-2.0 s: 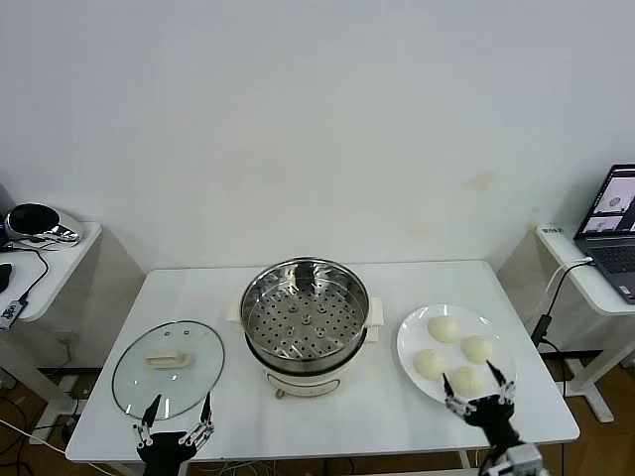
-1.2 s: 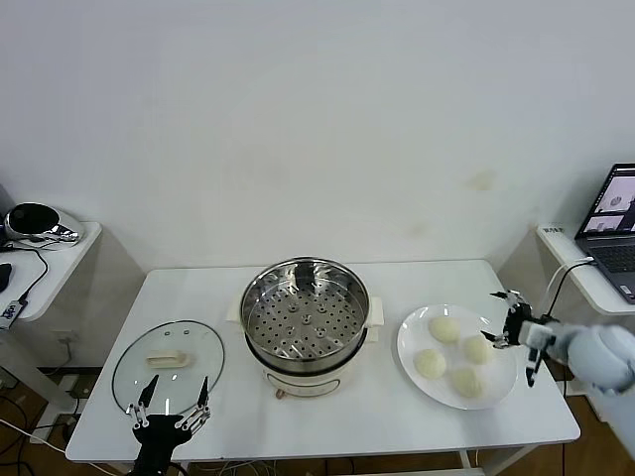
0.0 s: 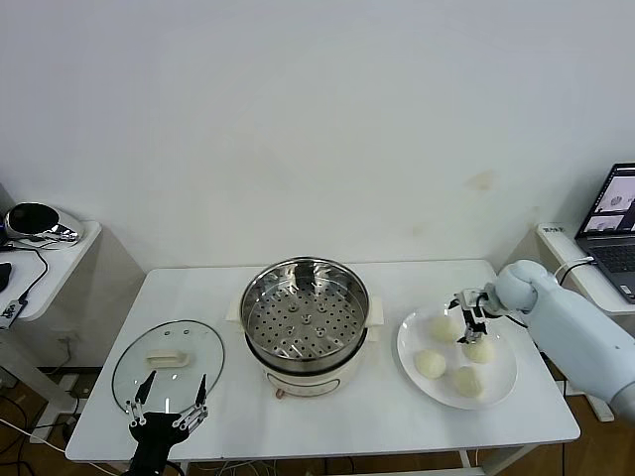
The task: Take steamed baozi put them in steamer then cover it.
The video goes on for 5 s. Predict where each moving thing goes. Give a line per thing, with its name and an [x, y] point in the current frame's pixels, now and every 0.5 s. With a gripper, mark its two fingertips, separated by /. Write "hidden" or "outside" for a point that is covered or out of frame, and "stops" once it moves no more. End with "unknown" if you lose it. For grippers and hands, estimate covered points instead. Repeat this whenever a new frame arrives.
white steamed bun: [443, 329] [443, 329] [443, 323] [426, 281] [366, 256] [307, 270] [302, 280] [299, 284] stops
robot's left gripper: [154, 369]/[203, 373] [153, 368]/[203, 372] [150, 369]/[200, 373] [154, 370]/[203, 374] [151, 369]/[200, 372] [147, 366]/[197, 368] [146, 362]/[196, 364] [143, 360]/[194, 361] [147, 349]/[198, 352] [151, 346]/[201, 350] [151, 351]/[202, 356]
robot's right gripper: [447, 311]/[454, 342] [442, 320]/[447, 342] [444, 308]/[449, 329] [414, 252]/[420, 275] [329, 248]/[342, 269] [292, 270]/[312, 282] [288, 280]/[313, 286] [287, 269]/[322, 279] [353, 253]/[378, 284] [436, 301]/[452, 340] [448, 334]/[460, 372]

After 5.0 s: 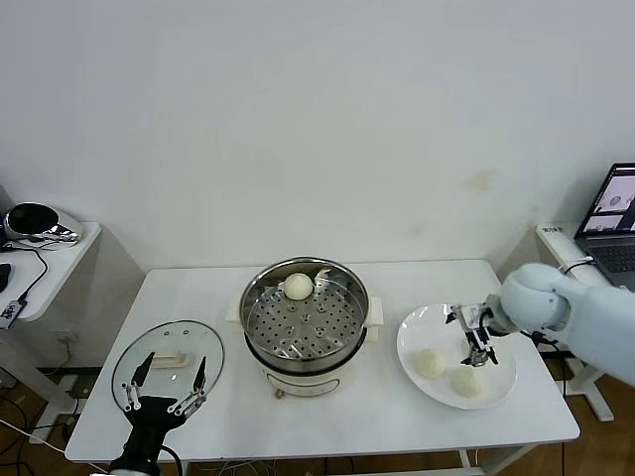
white steamed bun: [430, 363] [430, 363] [426, 352] [418, 325] [409, 298] [353, 271] [287, 290] [269, 310] stops
robot's left gripper: [151, 351]/[202, 356] [151, 354]/[201, 358] [150, 352]/[201, 357] [152, 350]/[202, 354] [155, 346]/[205, 351] [152, 340]/[202, 345] [149, 340]/[199, 344] [149, 338]/[200, 342] [149, 339]/[199, 343] [156, 339]/[206, 346] [160, 347]/[209, 353]
robot's right gripper: [448, 334]/[460, 372] [437, 346]/[447, 382] [426, 350]/[434, 381] [430, 347]/[436, 371] [414, 285]/[418, 311] [332, 258]/[335, 286] [282, 284]/[283, 310] [271, 300]/[270, 325] [283, 288]/[283, 323] [368, 280]/[374, 317] [451, 315]/[460, 355]

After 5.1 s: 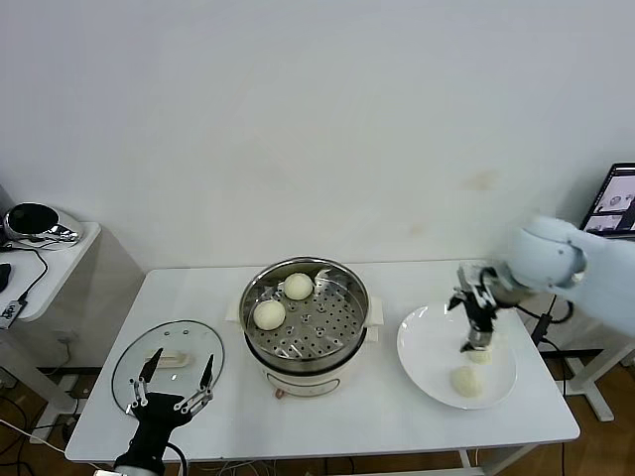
white steamed bun: [467, 381] [467, 381] [467, 381] [465, 377] [450, 339] [397, 287] [332, 292] [304, 326] [302, 340] stops
robot's left gripper: [160, 347]/[209, 354] [160, 355]/[209, 361] [157, 355]/[207, 360] [156, 352]/[206, 358] [155, 347]/[206, 353] [149, 344]/[200, 350] [141, 343]/[193, 347] [138, 342]/[191, 345] [138, 342]/[191, 345] [141, 336]/[194, 340] [148, 334]/[200, 339]
robot's right gripper: [459, 324]/[469, 364] [474, 359]/[489, 398] [469, 364]/[482, 400] [462, 372]/[469, 395] [449, 324]/[456, 347] [381, 257]/[391, 280] [308, 287]/[328, 305] [291, 324]/[316, 333] [284, 331]/[322, 340] [325, 290]/[360, 314] [428, 280]/[448, 316]

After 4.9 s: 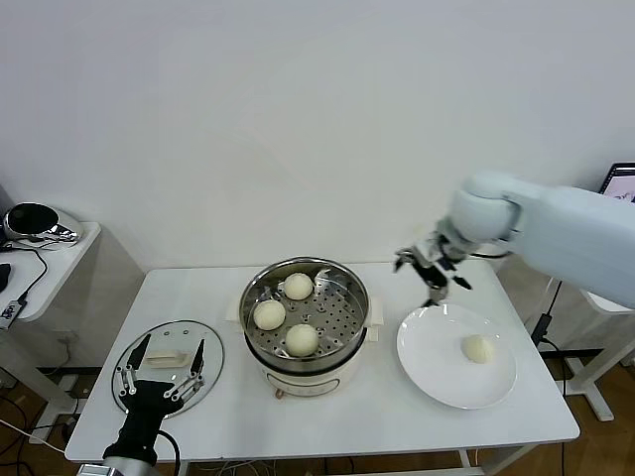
white steamed bun: [478, 349] [478, 349] [478, 349] [478, 349] [479, 344] [461, 312] [410, 279] [353, 282] [329, 292] [326, 306] [325, 308]
robot's right gripper: [409, 276]/[431, 311] [474, 299]/[489, 334] [483, 320]/[495, 354] [476, 334]/[486, 365] [479, 338]/[485, 361] [467, 302]/[472, 325] [400, 261]/[405, 286] [342, 269]/[346, 294] [330, 290]/[332, 314] [330, 288]/[332, 320] [342, 269]/[338, 306]

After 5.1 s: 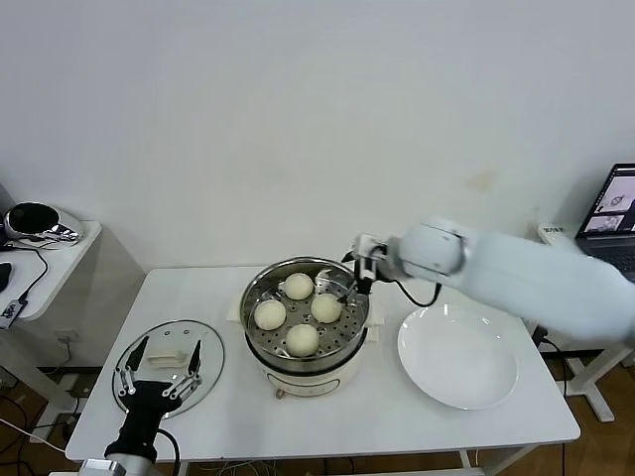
glass lid with cream handle: [168, 369] [168, 369] [168, 369] [168, 369] [168, 369] [168, 369] [168, 369] [170, 354] [175, 330] [180, 306] [237, 298]
robot's left gripper: [145, 335]/[196, 339] [141, 350]/[192, 352] [116, 350]/[162, 363] [130, 349]/[147, 373] [140, 336]/[148, 361] [154, 326]/[161, 350] [160, 329]/[164, 342] [159, 334]/[160, 336] [127, 309]/[128, 311] [142, 263]/[144, 265] [227, 254]/[228, 257]
robot's right gripper: [343, 262]/[336, 300] [351, 225]/[323, 259] [480, 270]/[436, 280] [593, 316]/[539, 310] outside/[576, 334] outside/[587, 346] outside/[584, 349] [633, 361]/[574, 350] [611, 352]/[552, 344] [574, 350]/[520, 347] [555, 347]/[503, 345]

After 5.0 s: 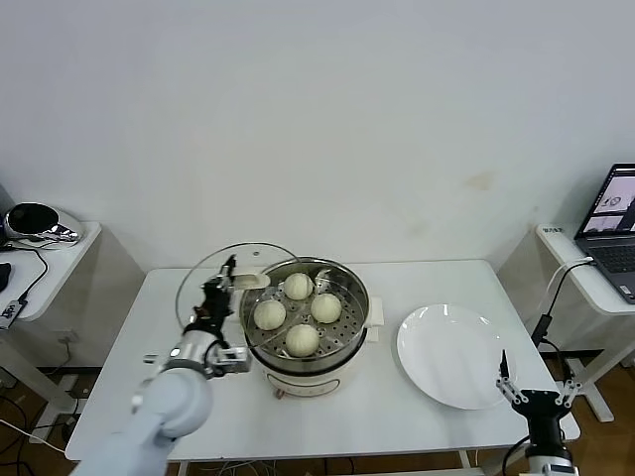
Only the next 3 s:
glass lid with cream handle: [242, 297] [288, 304] [303, 308] stops
robot's left gripper: [231, 254]/[232, 257] [280, 259]/[281, 262] [300, 265]/[301, 268] [300, 266]/[300, 268] [300, 267]/[301, 270] [296, 262]/[300, 279] [256, 279]/[283, 307]
robot's right gripper: [554, 347]/[502, 345] [546, 349]/[495, 348] [543, 352]/[492, 351] [541, 353]/[491, 353] [540, 354]/[490, 353] [537, 354]/[487, 353] [530, 354]/[480, 355]

